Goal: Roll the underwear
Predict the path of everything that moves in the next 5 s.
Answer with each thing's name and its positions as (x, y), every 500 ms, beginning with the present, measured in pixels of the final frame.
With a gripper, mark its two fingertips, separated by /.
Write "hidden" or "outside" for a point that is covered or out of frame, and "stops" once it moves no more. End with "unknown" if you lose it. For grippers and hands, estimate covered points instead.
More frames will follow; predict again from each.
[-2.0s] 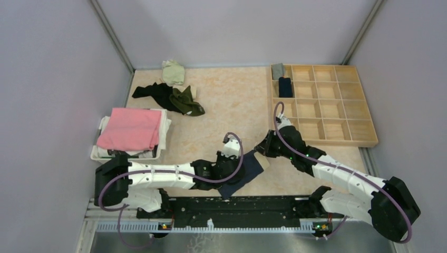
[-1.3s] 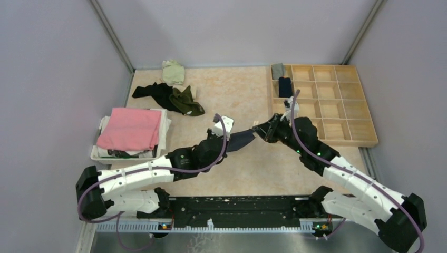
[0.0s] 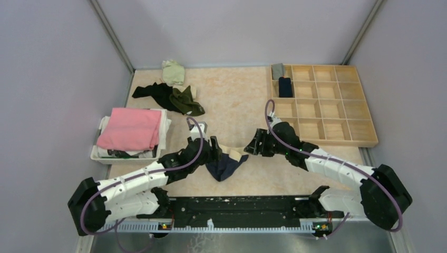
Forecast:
navy underwear with cream waistband: (226, 162) (226, 162) (226, 162) (225, 162) (226, 160) (229, 153) (224, 142) (225, 160) (233, 157) (235, 153) (234, 151)
robot's left gripper: (207, 150)/(221, 150) (207, 146)/(221, 146) (208, 146)/(221, 147) (213, 147)/(223, 147) (218, 147)/(225, 147) (218, 136)/(218, 136) (191, 118)/(191, 118) (196, 131)/(196, 131) (211, 125)/(212, 125) (202, 115)/(215, 114) (195, 137)/(205, 134)
robot's right gripper: (245, 149)/(253, 150) (237, 153)/(244, 155) (237, 155)/(238, 155) (244, 158)/(245, 158) (245, 158)/(246, 159) (254, 152)/(254, 152) (261, 142)/(261, 142) (262, 153)/(262, 153) (265, 140)/(265, 140) (267, 133)/(274, 132) (238, 126)/(244, 126)

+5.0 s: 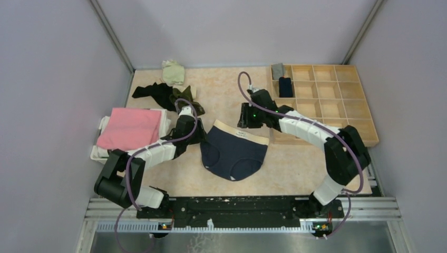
navy underwear with cream waistband: (234, 151) (234, 151) (235, 153) (236, 155) (235, 155) (235, 155) (234, 154) (225, 150) (226, 151) (228, 152) (230, 154)
robot's left gripper: (195, 136)/(205, 134) (200, 141)/(206, 139) (204, 145)/(207, 144) (205, 147)/(208, 146) (203, 148)/(210, 146) (201, 151)/(208, 149) (202, 150)/(203, 150) (194, 137)/(194, 137) (206, 142)/(206, 142) (218, 147)/(218, 147) (232, 154)/(232, 154)
robot's right gripper: (239, 125)/(245, 125) (223, 125)/(229, 124) (214, 126)/(221, 125) (209, 130)/(217, 129) (212, 130)/(214, 129) (213, 129)/(213, 129) (211, 129)/(212, 129) (208, 119)/(208, 119) (223, 121)/(223, 121) (232, 125)/(233, 125) (240, 129)/(241, 129)

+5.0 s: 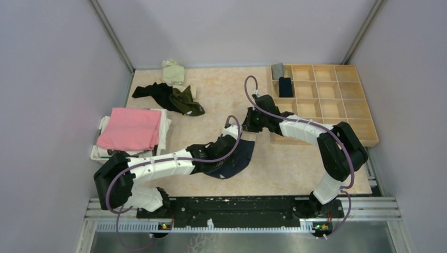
robot's left gripper: (233, 155)/(233, 155) (238, 158)/(238, 158) (241, 161)/(241, 161) (242, 163)/(242, 163) (243, 163)/(243, 164) (246, 160)/(252, 163) (242, 158)/(248, 161) stops
robot's right gripper: (241, 129)/(241, 129) (243, 130)/(243, 130) (246, 133)/(246, 133) (249, 135)/(249, 135) (251, 136)/(254, 137) (259, 132)/(262, 132) (250, 133)/(250, 133) (254, 139)/(254, 139) (255, 133)/(264, 133) (254, 143)/(264, 144) (250, 141)/(260, 143)

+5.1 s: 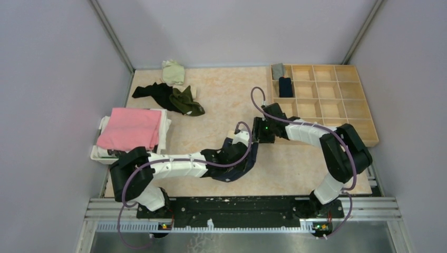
robot's right gripper: (250, 141)/(259, 142) (251, 138)/(256, 139) (254, 138)/(254, 138) (260, 149)/(266, 150) (253, 148)/(259, 149) (250, 144)/(255, 144) (249, 145)/(253, 146) (248, 145)/(251, 145) stops

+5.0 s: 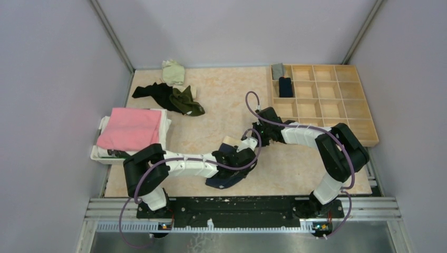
robot's left gripper: (237, 164)/(246, 168) (243, 168)/(249, 171) (240, 168)/(246, 171) (242, 169)/(242, 169) (243, 165)/(243, 165) (243, 165)/(243, 165) (243, 165)/(243, 165) (243, 168)/(243, 168) (243, 169)/(243, 169) (243, 169)/(243, 169) (251, 167)/(251, 167)
robot's right gripper: (249, 146)/(249, 146) (249, 146)/(249, 146) (249, 145)/(249, 145) (249, 145)/(249, 145) (248, 140)/(248, 140) (253, 142)/(254, 142) (256, 146)/(257, 146) (257, 148)/(257, 148) (260, 151)/(260, 151) (261, 152)/(261, 152) (257, 150)/(258, 150)

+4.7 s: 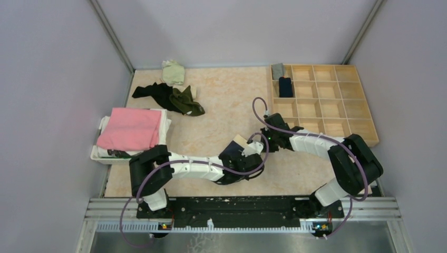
robot's left gripper: (245, 168)/(245, 168) (253, 169)/(253, 169) (247, 172)/(247, 172) (247, 172)/(247, 172) (246, 172)/(246, 172) (245, 170)/(248, 172) (232, 160)/(237, 162) (213, 168)/(218, 170) (209, 173)/(213, 174) (209, 174)/(212, 175) (211, 170)/(215, 171)
robot's right gripper: (259, 151)/(259, 151) (257, 150)/(257, 150) (257, 150)/(257, 150) (260, 149)/(260, 149) (263, 150)/(263, 150) (261, 147)/(267, 147) (252, 140)/(253, 140) (237, 136)/(238, 136) (237, 137)/(237, 137) (240, 135)/(241, 135) (230, 134)/(230, 134)

